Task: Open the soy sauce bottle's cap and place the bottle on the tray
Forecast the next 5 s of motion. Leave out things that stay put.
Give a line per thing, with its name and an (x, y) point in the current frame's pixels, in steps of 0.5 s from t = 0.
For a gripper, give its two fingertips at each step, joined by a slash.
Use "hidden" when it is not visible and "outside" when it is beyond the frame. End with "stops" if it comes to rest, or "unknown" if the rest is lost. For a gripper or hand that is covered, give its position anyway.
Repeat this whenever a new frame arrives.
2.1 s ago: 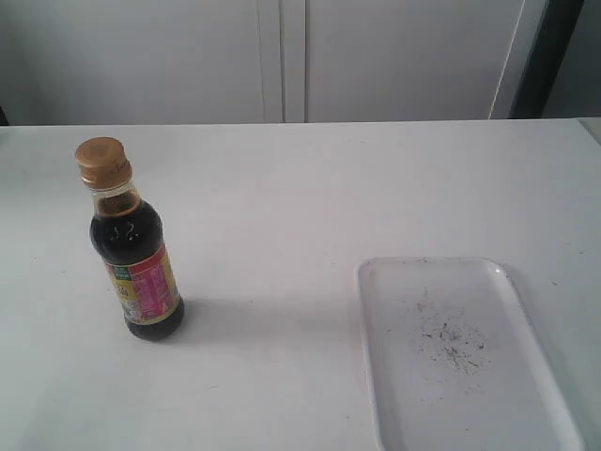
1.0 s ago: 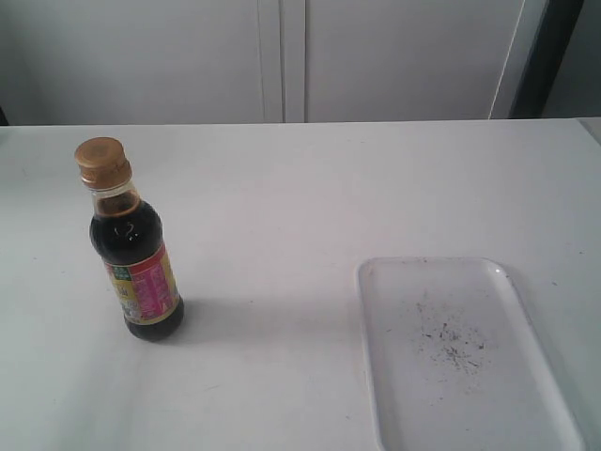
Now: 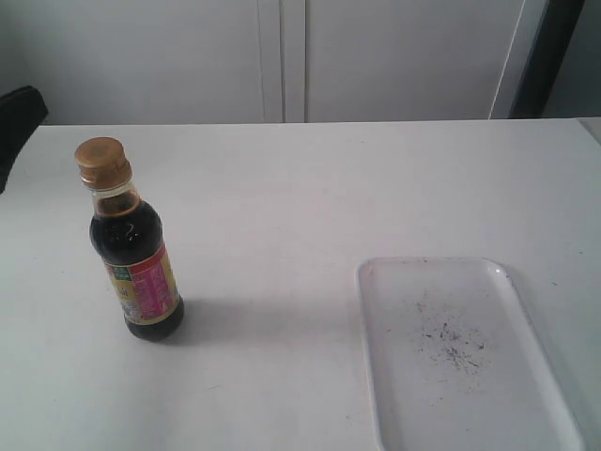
robot's left gripper: outside/(39, 89) (41, 75)/(126, 98) (77, 80)/(159, 95) (100, 108)/(177, 126) (110, 153)/(182, 175) (122, 205)/(190, 231) (111, 224)/(180, 254) (119, 228)/(171, 253) (146, 237)/(187, 274) (148, 238)/(189, 273) (136, 242)/(176, 273)

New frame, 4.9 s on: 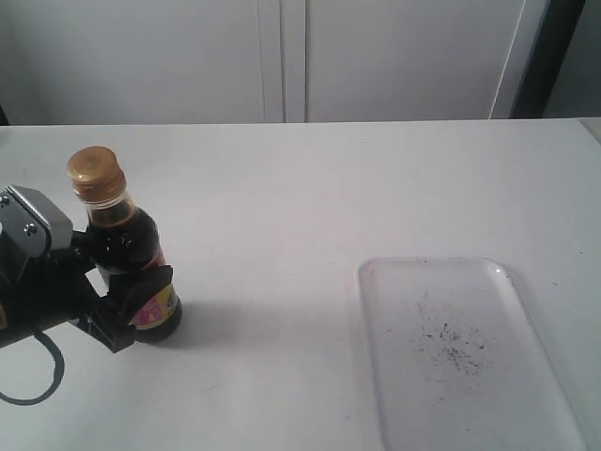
robot's right gripper: outside (540, 47)/(540, 47) (360, 53)/(360, 53) (312, 68)/(312, 68) (265, 81)/(265, 81) (201, 105)/(201, 105) (136, 139)/(136, 139) (98, 145)/(98, 145) (96, 151)/(96, 151) (75, 146)/(75, 146) (42, 199)/(42, 198)

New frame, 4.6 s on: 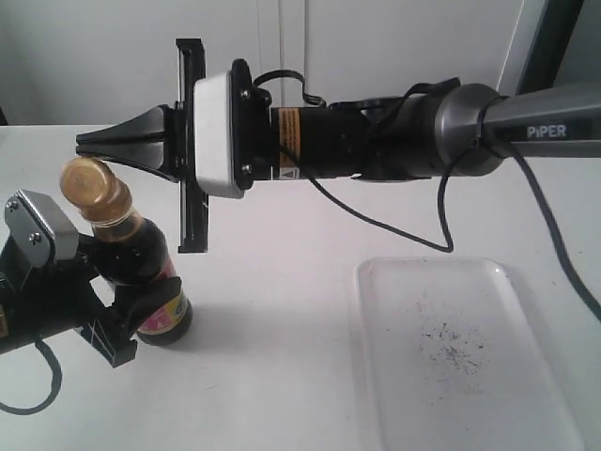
soy sauce bottle with flip cap: (131, 254) (132, 255) (133, 256) (133, 256) (133, 255) (133, 255) (132, 254) (130, 253) (137, 250) (146, 239) (202, 219)
robot's left gripper: (145, 246)/(182, 280) (142, 244)/(180, 276) (142, 244)/(180, 276) (141, 244)/(180, 276) (141, 244)/(180, 276) (141, 244)/(180, 275) (141, 244)/(180, 274) (138, 244)/(178, 271) (139, 240)/(179, 265) (155, 233)/(196, 259) (181, 176)/(222, 199)
robot's right gripper: (69, 152)/(69, 152) (39, 193)/(39, 193) (50, 117)/(50, 117) (146, 100)/(146, 100) (280, 80)/(280, 80) (455, 75)/(455, 75) (457, 230)/(457, 230) (496, 190)/(496, 190) (581, 173)/(581, 173) (574, 162)/(575, 162) (574, 159)/(574, 159)

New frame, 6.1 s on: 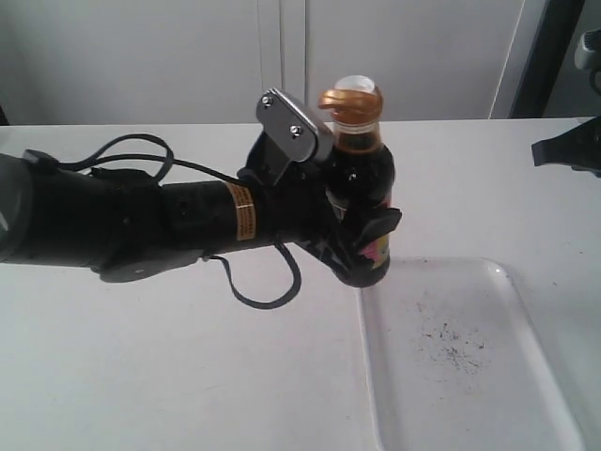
soy sauce bottle with flip cap: (360, 185) (417, 207) (452, 230) (460, 242) (469, 250) (459, 247) stops
robot's left gripper: (360, 176)/(406, 211) (415, 195)/(463, 234) (448, 220)/(498, 261) (455, 229)/(506, 271) (463, 240)/(513, 283) (445, 207)/(522, 267) (440, 190)/(519, 254) (449, 144)/(537, 208) (471, 70)/(579, 130) (344, 23)/(403, 59) (215, 39)/(219, 43)
robot's right gripper: (572, 162)/(572, 162) (565, 176)/(565, 176) (566, 173)/(566, 173) (566, 173)/(566, 173) stops

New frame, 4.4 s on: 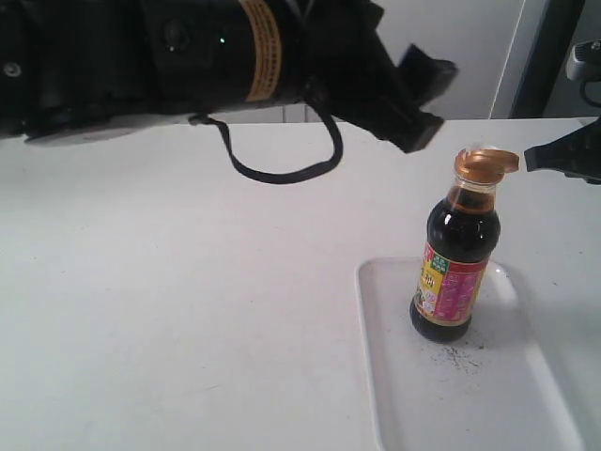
robot's left gripper: (381, 18)/(466, 66) (234, 43)/(238, 47) (94, 8)/(99, 11) outside outside outside outside outside outside stops
robot's right gripper: (566, 168)/(566, 168) (566, 168)/(566, 168) (566, 168)/(566, 168) (564, 168)/(564, 168) (550, 126)/(550, 126) (599, 125)/(599, 125) outside outside outside stops

